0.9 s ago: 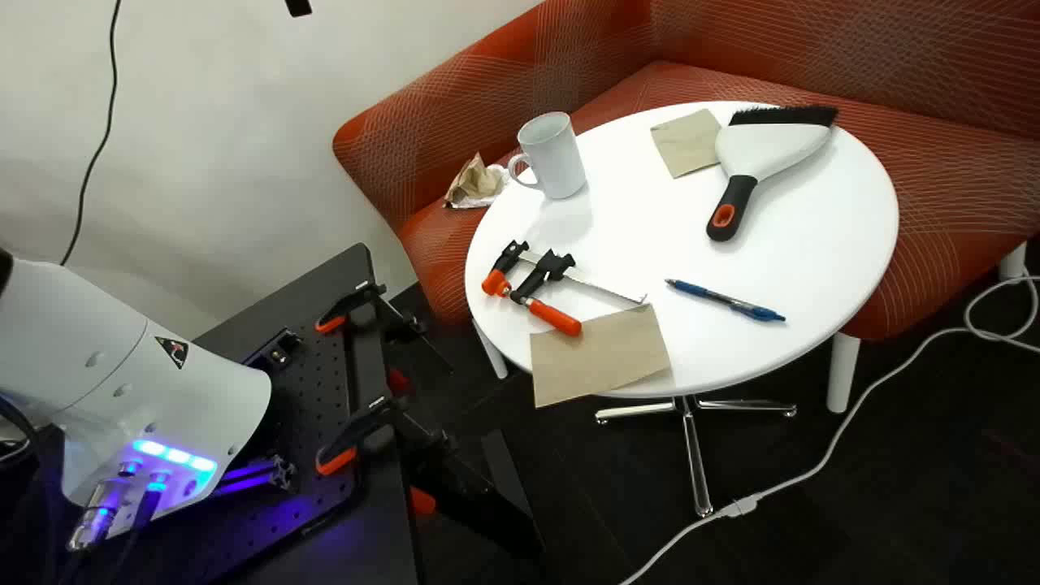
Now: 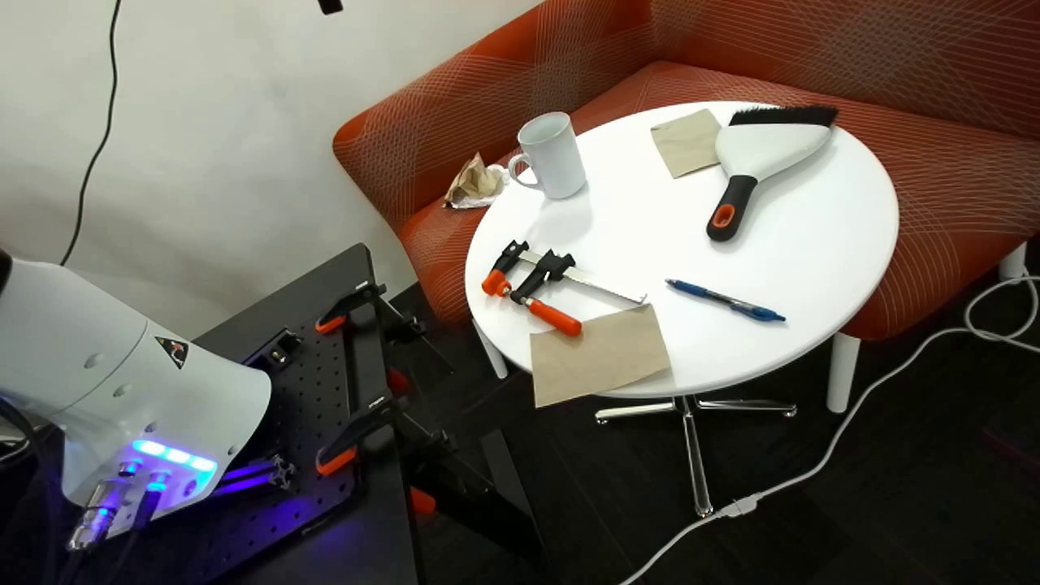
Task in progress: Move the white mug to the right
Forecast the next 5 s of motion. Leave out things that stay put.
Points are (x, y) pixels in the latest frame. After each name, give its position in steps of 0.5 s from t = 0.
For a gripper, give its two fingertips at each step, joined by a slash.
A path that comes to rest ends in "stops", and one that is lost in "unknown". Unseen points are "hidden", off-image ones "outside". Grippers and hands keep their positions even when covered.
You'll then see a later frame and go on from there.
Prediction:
white mug: (551, 158) (551, 158) (551, 158) (551, 158) (551, 158) (551, 158) (551, 158) (551, 158) (551, 156) (563, 152) (601, 143)
gripper: (338, 9)/outside (458, 34)/(430, 20) (531, 75)/(502, 60) (540, 80)/(510, 65) (550, 95)/(520, 78) (574, 130)/(546, 110) (582, 148)/(554, 128) (580, 157)/(555, 139) (574, 157)/(566, 151) (576, 156)/(574, 153) (611, 152)/(609, 149)

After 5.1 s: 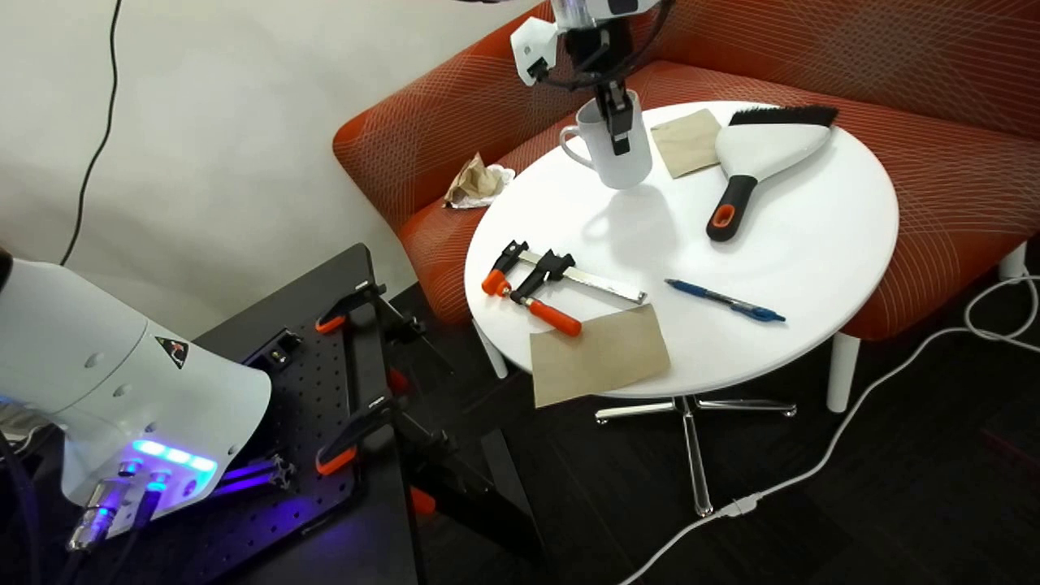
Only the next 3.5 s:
white mug: (613, 140) (645, 140) (660, 151) (658, 161) (657, 169) stops
gripper: (622, 150)/(621, 147) (651, 152)/(651, 149) (662, 165)/(662, 161) (660, 181)/(660, 177) (658, 183)/(658, 176) (655, 164)/(657, 137) (604, 131)/(611, 98) unknown

